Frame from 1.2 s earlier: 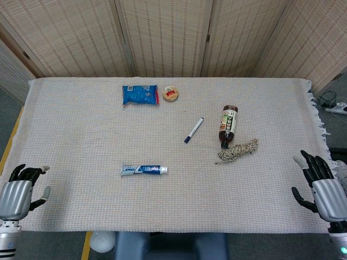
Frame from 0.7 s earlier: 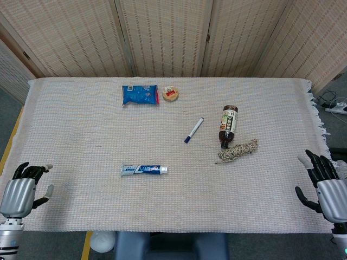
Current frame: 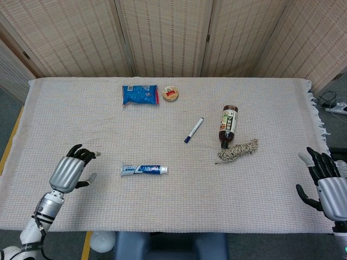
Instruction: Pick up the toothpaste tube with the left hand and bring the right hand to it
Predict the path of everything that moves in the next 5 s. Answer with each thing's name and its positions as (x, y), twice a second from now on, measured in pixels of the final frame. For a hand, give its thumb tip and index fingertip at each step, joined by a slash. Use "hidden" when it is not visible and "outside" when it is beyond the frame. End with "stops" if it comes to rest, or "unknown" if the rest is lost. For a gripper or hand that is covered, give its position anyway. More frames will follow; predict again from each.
blue and white toothpaste tube: (144, 170) (144, 170) (144, 170) (144, 170) (143, 171) (144, 170) (149, 170) (155, 173) (158, 175) (158, 177) (156, 178)
left robot hand: (95, 174)/(100, 154) (124, 179)/(135, 155) (135, 179)/(142, 162) (140, 177)/(144, 162) (141, 177)/(144, 164) (142, 176)/(143, 165) (147, 177)/(148, 164) (154, 179)/(155, 165) (157, 181)/(158, 168) (157, 183)/(158, 170) (155, 184)/(156, 171)
right robot hand: (298, 185)/(299, 154) (298, 185)/(299, 153) (298, 184)/(299, 153) (298, 184)/(299, 153) (299, 185)/(300, 153) (289, 183)/(288, 152) (253, 180)/(244, 151) (208, 181)/(191, 156) (194, 180)/(176, 155) (188, 180)/(170, 156) (185, 179)/(167, 154)

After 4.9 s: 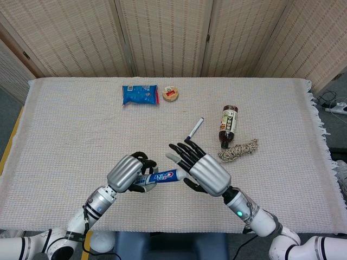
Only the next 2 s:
blue and white toothpaste tube: (157, 178) (154, 177) (155, 178) (151, 176) (145, 174)
left robot hand: (156, 184)/(157, 171) (153, 183)/(155, 171) (153, 184)/(155, 172) (148, 182)/(150, 171) (141, 179)/(144, 168)
right robot hand: (185, 180)/(166, 155) (185, 176)/(167, 150) (183, 175)/(164, 149) (191, 172)/(173, 146) (213, 168)/(200, 140)

